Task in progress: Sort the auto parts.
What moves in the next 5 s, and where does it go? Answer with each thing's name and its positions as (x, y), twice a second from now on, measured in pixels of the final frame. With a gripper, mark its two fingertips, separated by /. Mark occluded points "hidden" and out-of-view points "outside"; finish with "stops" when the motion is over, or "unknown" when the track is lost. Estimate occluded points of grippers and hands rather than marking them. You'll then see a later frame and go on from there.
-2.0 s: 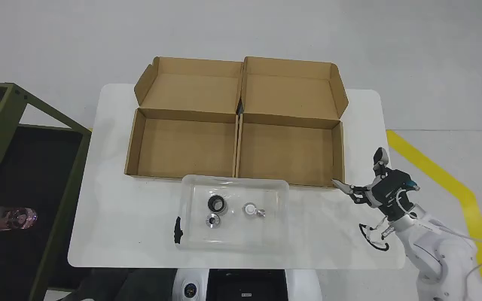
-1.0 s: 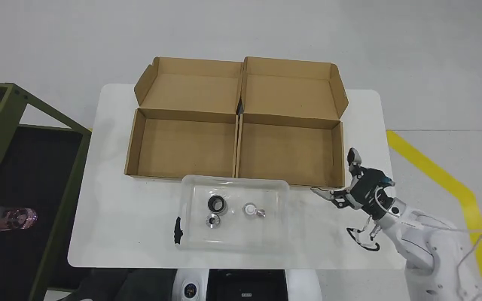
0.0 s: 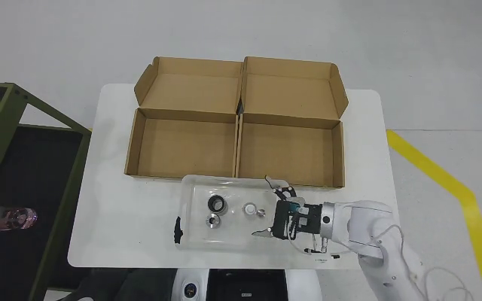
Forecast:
small white bottle: (250, 209) (250, 209) (248, 209) (245, 209) (242, 207) (241, 192) (254, 162) (260, 136) (256, 131) stops
robot's right gripper: (253, 237)/(263, 180) (243, 245)/(248, 189) (239, 237)/(242, 195) (239, 217)/(241, 202) (233, 217)/(234, 201) (231, 202)/(234, 184) (246, 168)/(251, 150) (251, 138)/(258, 124) (246, 134)/(253, 122) (245, 137)/(252, 125) (244, 138)/(259, 110)

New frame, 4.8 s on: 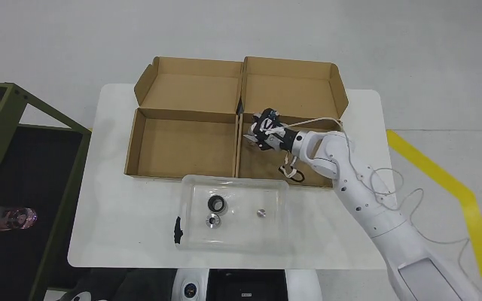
small metal fitting: (261, 214) (261, 214) (261, 214) hidden hidden (261, 214) (261, 214) (261, 214) (256, 213) (249, 202) (254, 179)
robot's right gripper: (243, 138)/(254, 118) (246, 145)/(268, 100) (247, 179)/(264, 126) (254, 218)/(260, 161) (258, 238)/(257, 183) (258, 242)/(256, 191) (259, 239)/(258, 189) (260, 227)/(259, 198) (254, 214)/(254, 209) (237, 206)/(237, 202) (237, 186)/(238, 181)

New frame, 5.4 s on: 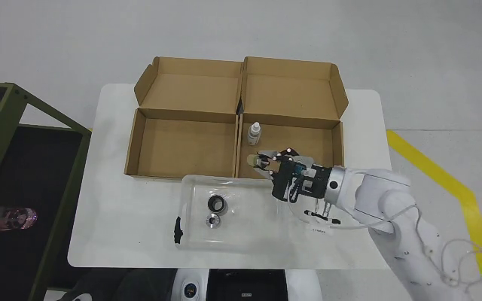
small metal fitting: (258, 161) (271, 147) hidden hidden hidden hidden (274, 142) stops
white handheld controller: (83, 299) (78, 299) (78, 299) (78, 299) (78, 299) (78, 299) (78, 299) (78, 299) (75, 299) stops
robot's right gripper: (255, 164)/(256, 159) (267, 151)/(269, 147) (273, 143)/(274, 139) (273, 146)/(274, 143) (265, 149)/(270, 133) (260, 155)/(266, 134) (236, 195)/(240, 167) (220, 210)/(223, 182) (213, 217)/(216, 190) (213, 217)/(216, 191) (211, 213)/(215, 187)

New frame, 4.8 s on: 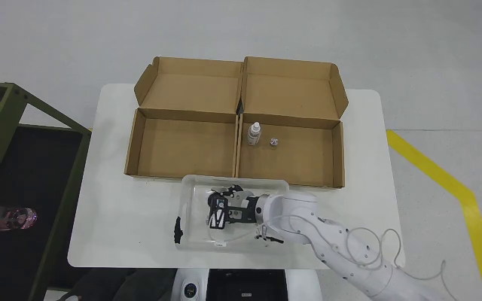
black cylindrical sleeve: (217, 202) (216, 201) (214, 200) (210, 199) (208, 195) (208, 182) (209, 160) (211, 142) hidden hidden hidden
white handheld controller: (72, 299) (72, 299) (72, 299) (72, 299) (72, 299) (72, 299) (72, 299) (71, 299) (67, 294) (67, 290) (70, 291)
robot's right gripper: (212, 213)/(216, 188) (210, 214)/(213, 187) (208, 214)/(211, 188) (205, 211)/(208, 189) (201, 208)/(205, 185) (202, 194)/(207, 169) (200, 172)/(207, 148) (203, 146)/(211, 126) (206, 137)/(215, 119) (206, 139)/(215, 121) (208, 141)/(217, 124)

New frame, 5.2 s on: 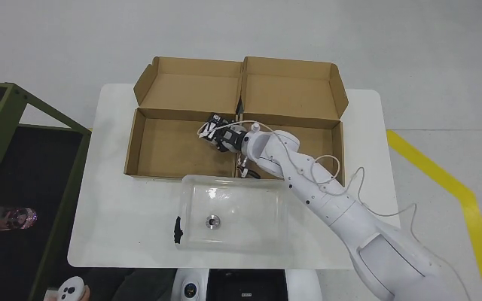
round silver bushing: (213, 222) (213, 222) (213, 222) hidden hidden (213, 222) (213, 222) (213, 222) (210, 218) (204, 212) (200, 200)
white handheld controller: (70, 291) (52, 297) (73, 299) stops
robot's right gripper: (208, 141)/(218, 122) (200, 136)/(211, 114) (192, 161)/(200, 133) (194, 211)/(197, 179) (200, 232)/(200, 203) (206, 236)/(205, 208) (207, 238)/(206, 210) (207, 236)/(206, 211) (205, 227)/(204, 213) (199, 221)/(199, 206) (191, 213)/(191, 196)

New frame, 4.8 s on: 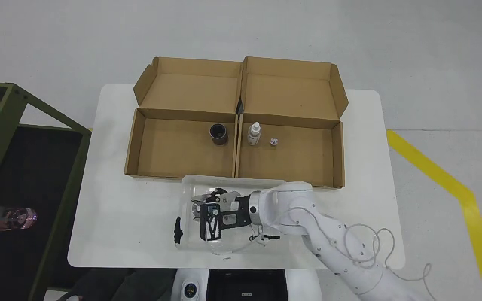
round silver bushing: (201, 208) (199, 188) (204, 163) (200, 148) (199, 145) (201, 147) hidden hidden hidden hidden hidden
white handheld controller: (72, 299) (72, 299) (70, 299) (70, 299) (70, 299) (66, 299) (52, 295) (57, 293) (57, 293) (56, 294) (38, 297)
robot's right gripper: (195, 217)/(194, 201) (191, 198)/(192, 179) (194, 173)/(198, 153) (189, 157)/(195, 139) (189, 153)/(194, 137) (195, 158)/(198, 144) (200, 162)/(203, 149) (205, 163)/(207, 151) (206, 163)/(208, 150) (204, 166)/(207, 148) (193, 156)/(196, 137)

